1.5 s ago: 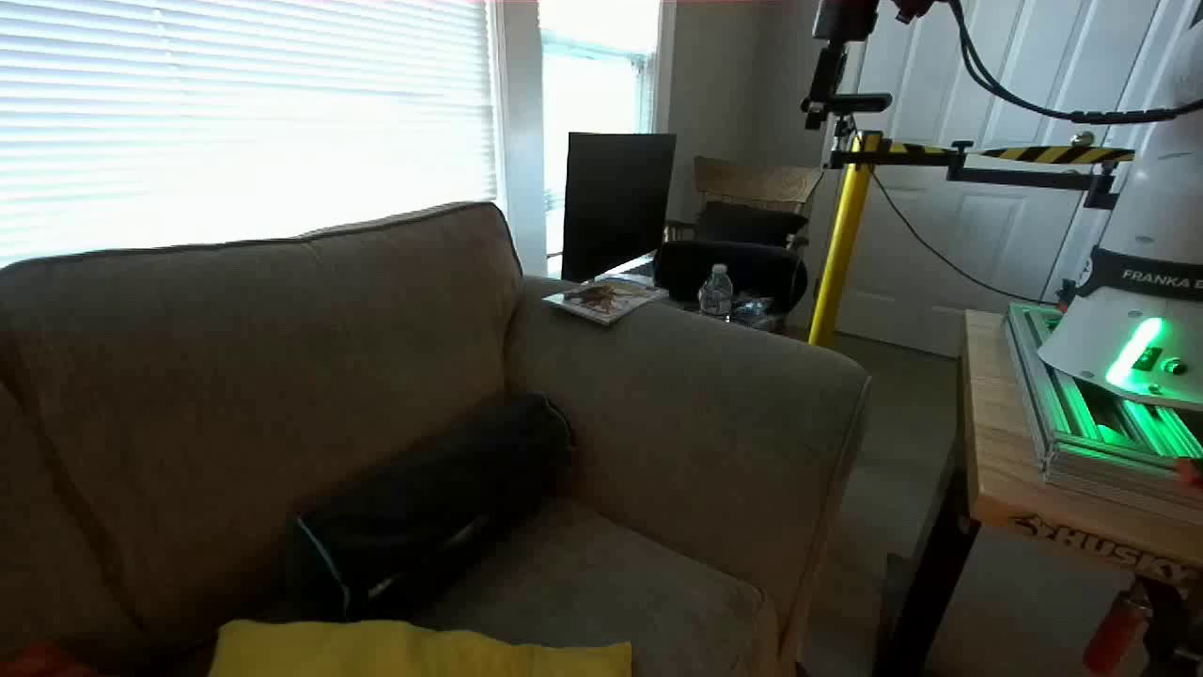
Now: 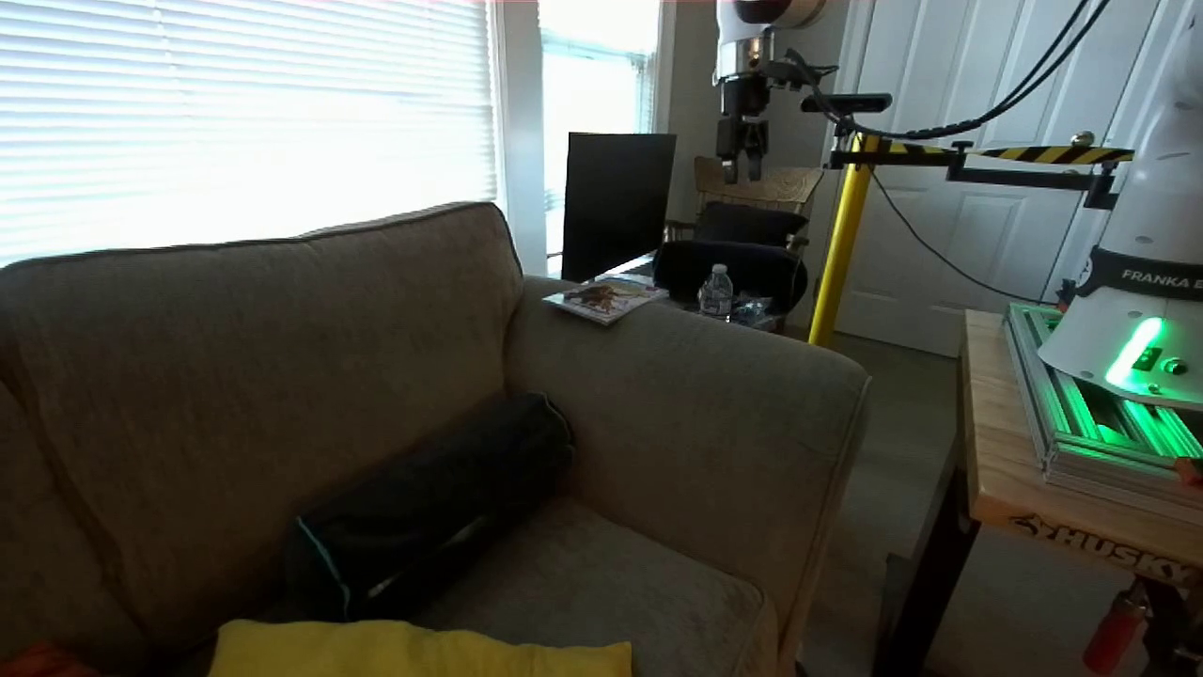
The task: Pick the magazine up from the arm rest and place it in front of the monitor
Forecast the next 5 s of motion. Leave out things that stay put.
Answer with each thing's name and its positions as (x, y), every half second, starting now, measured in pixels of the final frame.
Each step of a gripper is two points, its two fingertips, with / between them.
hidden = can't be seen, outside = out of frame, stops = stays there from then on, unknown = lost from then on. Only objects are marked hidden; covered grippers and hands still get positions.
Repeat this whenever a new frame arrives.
gripper: (755, 179)/(733, 183) (731, 176)/(700, 181) (714, 182)/(686, 185) (693, 218)/(673, 212) (695, 233)/(677, 222) (675, 231)/(657, 223) (672, 256)/(656, 244) (680, 285)/(663, 270) (661, 294)/(644, 275) (644, 305)/(629, 286) (640, 293)/(634, 286)

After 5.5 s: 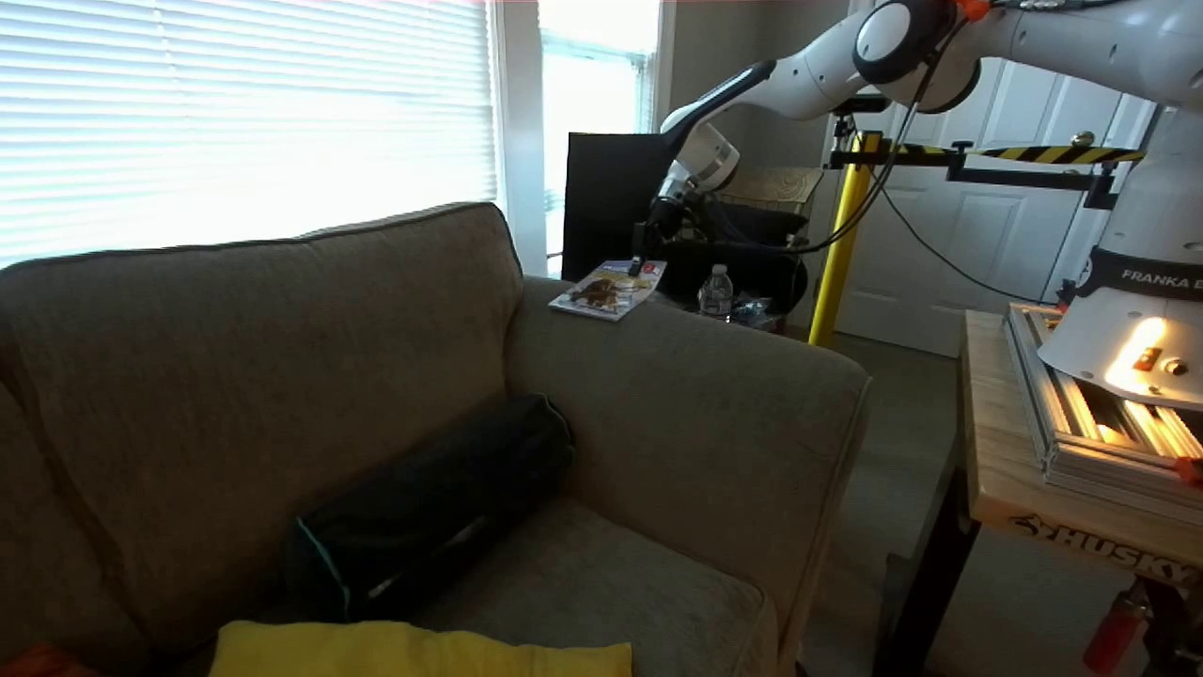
magazine with illustrated cover: (609, 288) (614, 275) (613, 268) (618, 260) (645, 250) (669, 225) (665, 222) (671, 235) (677, 247) (681, 257) (683, 268)
gripper: (636, 279)/(636, 278) (639, 260)/(639, 259) (639, 255)/(638, 254) (641, 241)/(640, 240) (668, 223)/(667, 222) (688, 193)/(687, 192) (685, 194)/(683, 193) (699, 214)/(697, 213) (692, 230)/(691, 229) (697, 242)/(696, 241) (702, 256)/(701, 255)

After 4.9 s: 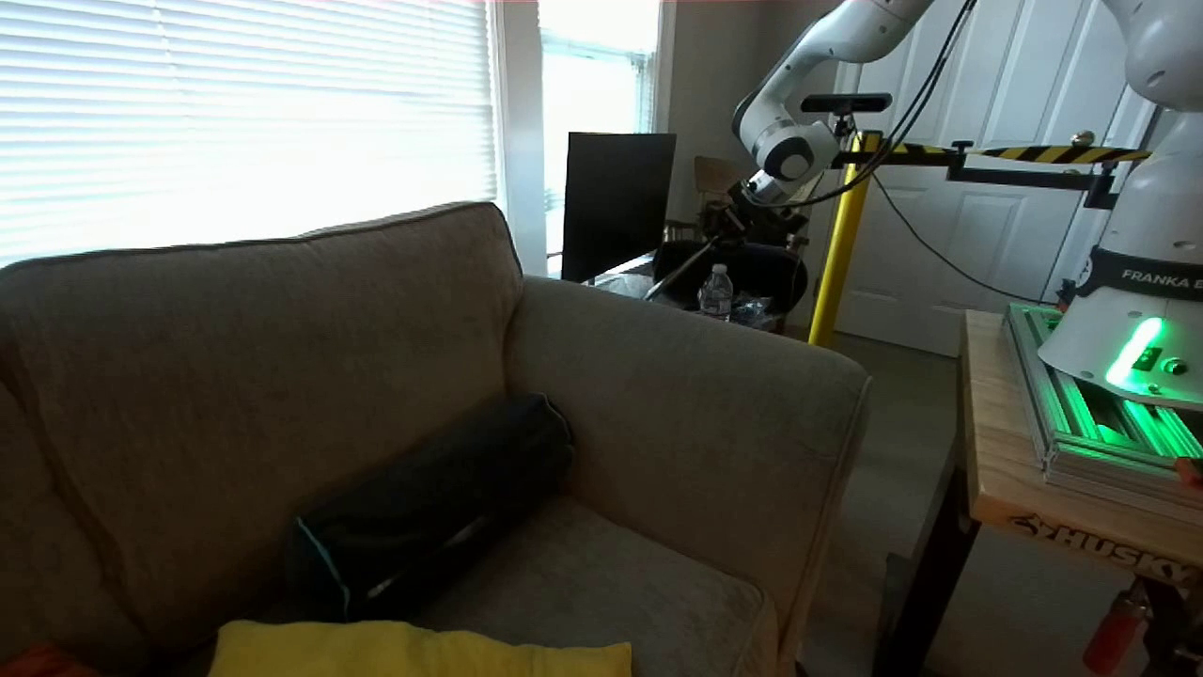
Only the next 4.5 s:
magazine with illustrated cover: (684, 265) (680, 274) (677, 283) (678, 287) (679, 288) (680, 302) stops
gripper: (701, 253)/(700, 252) (695, 268)/(694, 267) (692, 277)/(691, 276) (697, 281)/(689, 268) (704, 271)/(687, 244) (713, 248)/(688, 223) (717, 228)/(685, 209) (735, 181)/(701, 171) (731, 139)/(703, 142) (673, 162)/(651, 171)

